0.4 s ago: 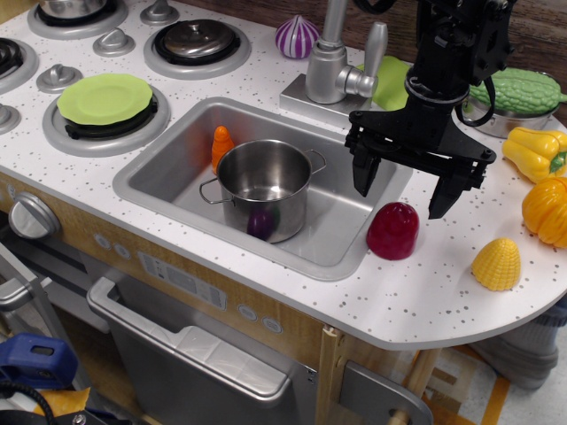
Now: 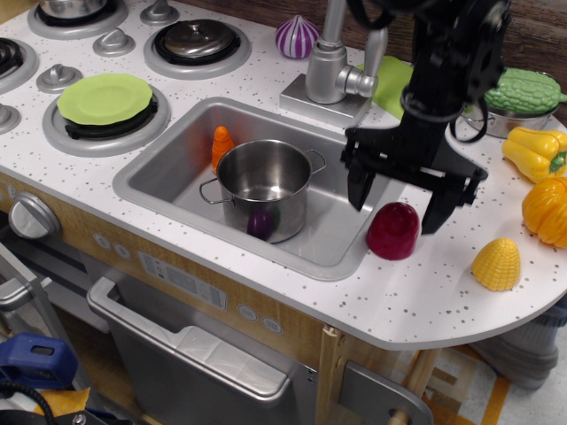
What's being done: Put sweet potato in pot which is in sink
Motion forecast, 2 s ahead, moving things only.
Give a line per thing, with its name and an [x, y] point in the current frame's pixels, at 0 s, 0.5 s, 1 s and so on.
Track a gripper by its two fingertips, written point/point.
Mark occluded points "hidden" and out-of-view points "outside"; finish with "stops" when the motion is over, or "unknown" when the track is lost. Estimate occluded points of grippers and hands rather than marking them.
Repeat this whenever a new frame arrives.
dark red toy sweet potato: [393, 231] [391, 230] [388, 228] [366, 194] [316, 140]
black robot gripper: [357, 209]/[427, 233] [353, 219]/[420, 241] [355, 228]/[414, 247] [338, 197]/[389, 214] [291, 138]/[335, 160]

